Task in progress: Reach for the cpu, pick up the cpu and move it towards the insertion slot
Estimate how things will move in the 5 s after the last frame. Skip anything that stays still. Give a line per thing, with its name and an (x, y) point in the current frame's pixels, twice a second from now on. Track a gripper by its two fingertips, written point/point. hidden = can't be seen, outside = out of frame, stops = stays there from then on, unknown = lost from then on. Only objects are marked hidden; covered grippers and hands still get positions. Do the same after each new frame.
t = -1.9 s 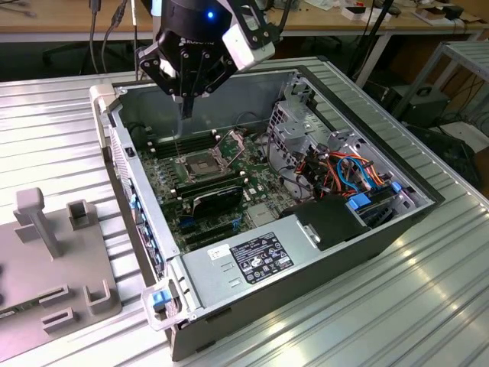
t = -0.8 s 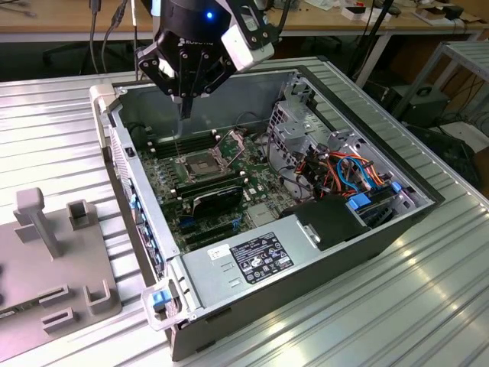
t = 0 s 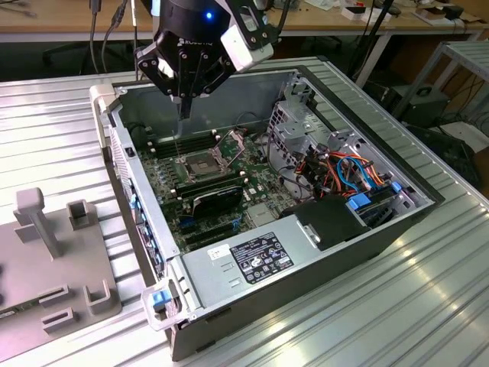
gripper: (183, 124)/(183, 124) (183, 124)/(182, 124) (182, 124)/(181, 124) (179, 125)/(179, 125) (178, 125)/(178, 125) (178, 125)/(177, 125) (177, 125)/(177, 126) (173, 126)/(173, 127) stops

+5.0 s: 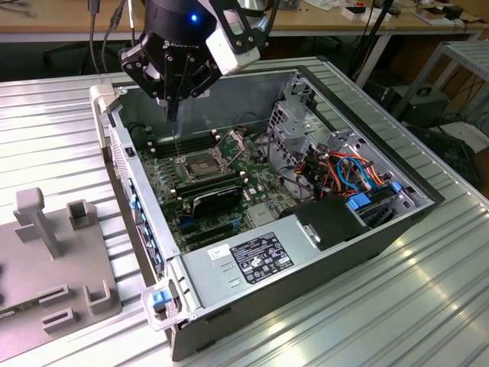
gripper: (170, 127)/(170, 127) (169, 128)/(169, 128) (168, 128)/(168, 128) (167, 128)/(167, 128) (166, 128)/(166, 128) (159, 130)/(159, 130) (154, 131)/(153, 131) (145, 133)/(144, 133) (138, 134)/(138, 134) (130, 136)/(129, 136) (122, 137)/(121, 138)

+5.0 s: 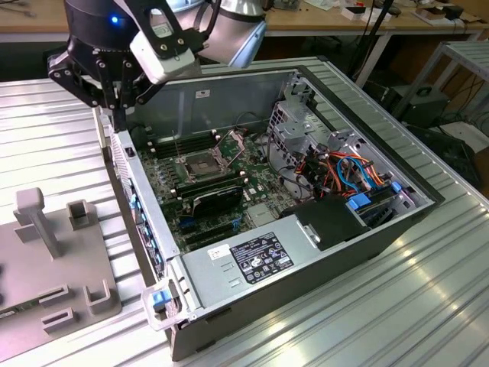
gripper: (122, 137)/(121, 138) (114, 139)/(113, 139) (108, 140)/(107, 140) (102, 142)/(101, 142) (97, 143)/(96, 143) (87, 145)/(86, 145) (78, 151)/(78, 151) (71, 157)/(71, 157) (65, 163)/(64, 163) (57, 171)/(57, 171) (51, 175)/(51, 175)

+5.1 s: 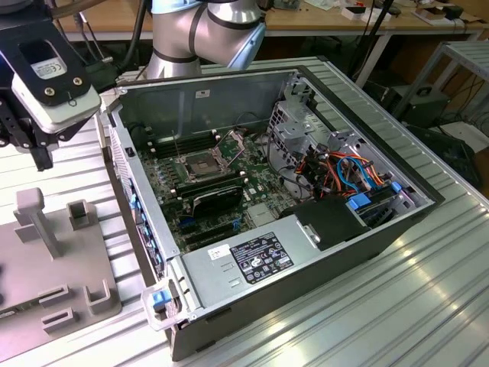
gripper: (50, 176)/(50, 176) (45, 180)/(44, 180) (36, 185)/(35, 185) (19, 192)/(18, 193) outside outside outside outside outside stops

